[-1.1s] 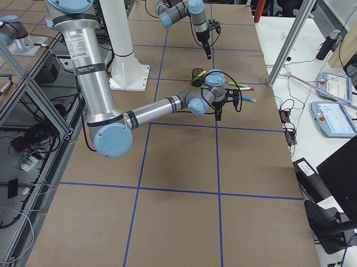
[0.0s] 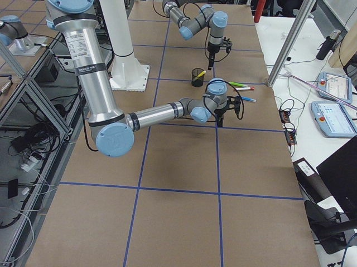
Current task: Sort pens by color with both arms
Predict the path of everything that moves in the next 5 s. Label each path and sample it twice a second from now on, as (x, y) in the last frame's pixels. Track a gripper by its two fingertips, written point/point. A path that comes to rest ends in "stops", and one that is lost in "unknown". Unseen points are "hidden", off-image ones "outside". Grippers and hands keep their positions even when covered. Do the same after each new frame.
yellow marker pen: (199, 76) (199, 76) (199, 77) (199, 76) (200, 73) (202, 70) (206, 67) (223, 59) (237, 55) (242, 61) (242, 65)
robot's left gripper: (211, 60)/(210, 69) (209, 65)/(209, 72) (206, 67)/(206, 73) (204, 69)/(204, 75) (203, 72)/(203, 75) (205, 71)/(205, 73) (210, 59)/(210, 61) (220, 44)/(221, 45) (241, 44)/(241, 45) (244, 52)/(245, 53) (241, 58)/(241, 59)

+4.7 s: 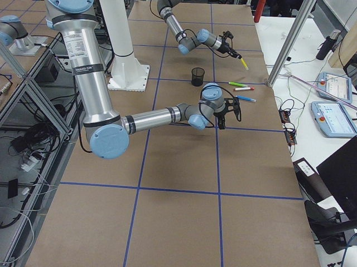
yellow marker pen: (244, 63) (241, 67) (238, 71) stops
robot's left gripper: (241, 56)/(242, 57) (241, 59)/(242, 60) (238, 61)/(240, 64) (236, 50)/(237, 56) (225, 27)/(223, 35) (216, 12)/(214, 18) (210, 5)/(208, 11) stops
robot's right gripper: (223, 113)/(224, 127) (224, 113)/(224, 128) (224, 113)/(224, 127) (229, 112)/(229, 127) (237, 125)/(239, 141) (229, 145)/(234, 161) (225, 149)/(229, 166) (224, 154)/(227, 171) (223, 157)/(226, 174) (217, 160)/(219, 177) (210, 162)/(211, 180)

